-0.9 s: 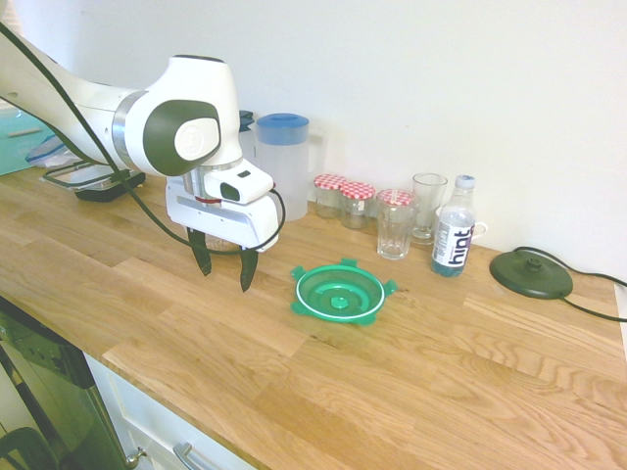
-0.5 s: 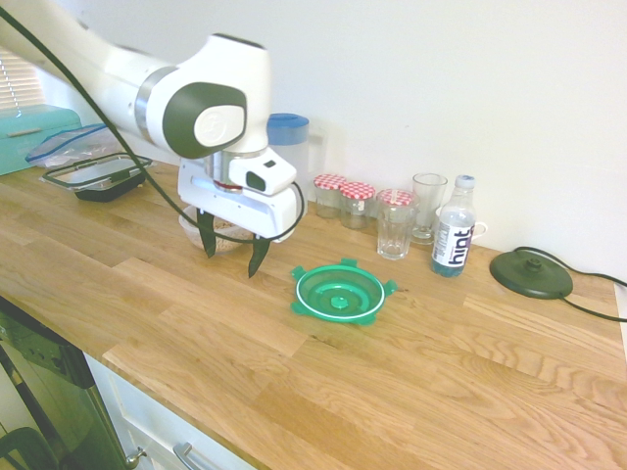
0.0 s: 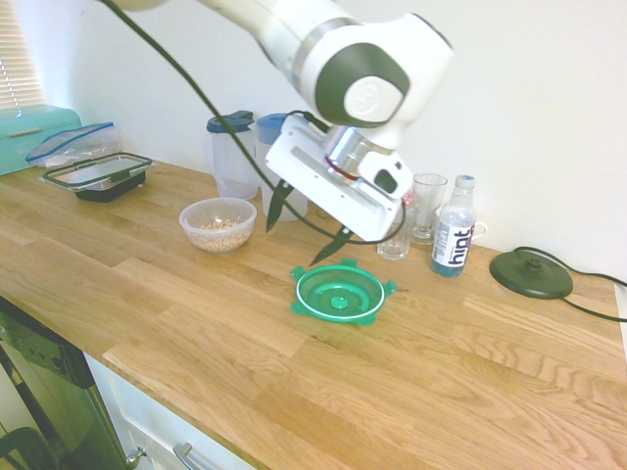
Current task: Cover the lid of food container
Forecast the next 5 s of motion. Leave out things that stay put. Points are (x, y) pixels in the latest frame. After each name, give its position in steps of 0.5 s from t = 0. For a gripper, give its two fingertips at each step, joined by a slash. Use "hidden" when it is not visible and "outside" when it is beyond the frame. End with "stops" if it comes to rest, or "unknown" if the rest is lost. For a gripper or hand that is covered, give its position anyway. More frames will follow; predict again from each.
green round lid: (340, 294) (340, 294) (340, 294) (340, 294) (338, 293) (332, 292) (327, 283) (328, 263) (328, 211) (319, 195) (276, 179)
gripper: (305, 260)/(266, 230) (376, 278)/(338, 244) (395, 317)/(363, 280) (371, 316)/(344, 280) (364, 315)/(338, 278) (355, 312)/(340, 289) (344, 311)/(339, 303) (349, 281)/(347, 279) (356, 205)/(353, 204) (344, 176)/(342, 177) (293, 148)/(292, 149)

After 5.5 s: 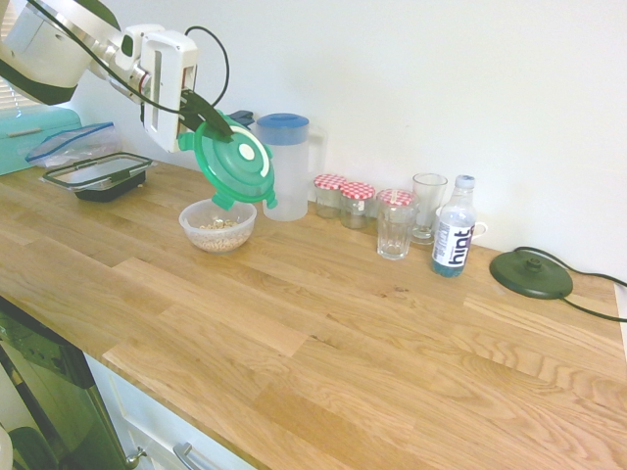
green round lid: (233, 164) (210, 175) (207, 184) (217, 187) (218, 195) (218, 197) (212, 198) (211, 199) (211, 201) (211, 206) (211, 210)
gripper: (229, 132)/(229, 134) (199, 147)/(199, 149) (195, 160)/(195, 162) (205, 161)/(205, 163) (207, 170)/(207, 172) (207, 172)/(207, 174) (201, 170)/(201, 172) (200, 173)/(200, 175) (185, 170)/(186, 183) (157, 160)/(155, 188) (178, 141)/(160, 167)

